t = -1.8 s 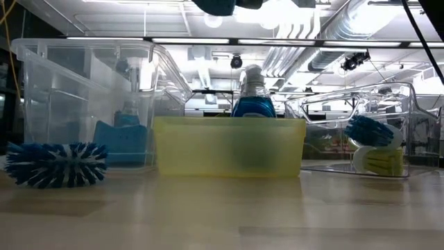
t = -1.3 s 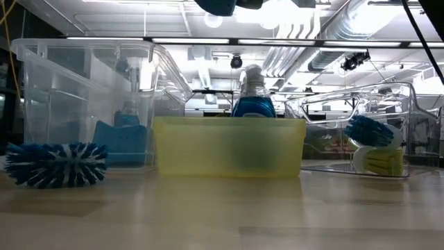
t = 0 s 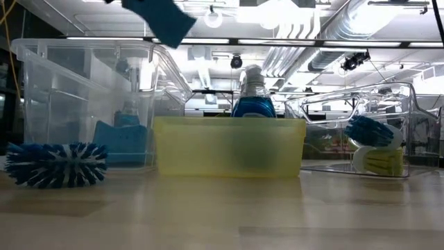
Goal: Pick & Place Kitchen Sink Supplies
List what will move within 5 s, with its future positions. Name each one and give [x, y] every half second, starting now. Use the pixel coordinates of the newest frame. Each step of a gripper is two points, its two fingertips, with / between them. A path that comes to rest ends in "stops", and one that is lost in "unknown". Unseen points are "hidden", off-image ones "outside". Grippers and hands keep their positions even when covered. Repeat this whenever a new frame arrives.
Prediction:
blue sponge: [160, 16] [141, 46] [128, 77] [130, 92] [127, 110] [128, 124] [130, 132] stops
robot's left gripper: outside [123, 27]/[123, 27] [121, 60]/[121, 60] [126, 77]/[126, 77] [120, 91]/[120, 91] [119, 94]/[123, 90] [123, 85]/[127, 80] [145, 35]/[147, 26] outside outside outside

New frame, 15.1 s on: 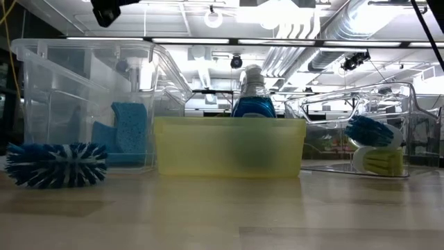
blue sponge: hidden hidden hidden hidden hidden hidden hidden [134, 47] [123, 83] [112, 120] [108, 132]
robot's left gripper: outside outside outside outside outside outside outside [132, 60]/[132, 60] [130, 81]/[130, 80] [123, 86]/[131, 76] [133, 36]/[138, 23]

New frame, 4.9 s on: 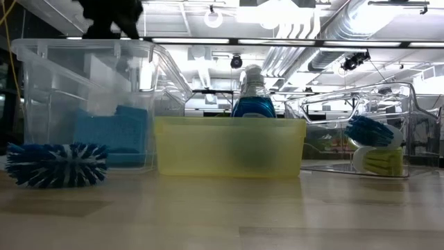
robot's left gripper: [132, 56]/[140, 43] [98, 6]/outside outside outside outside outside outside outside outside outside outside

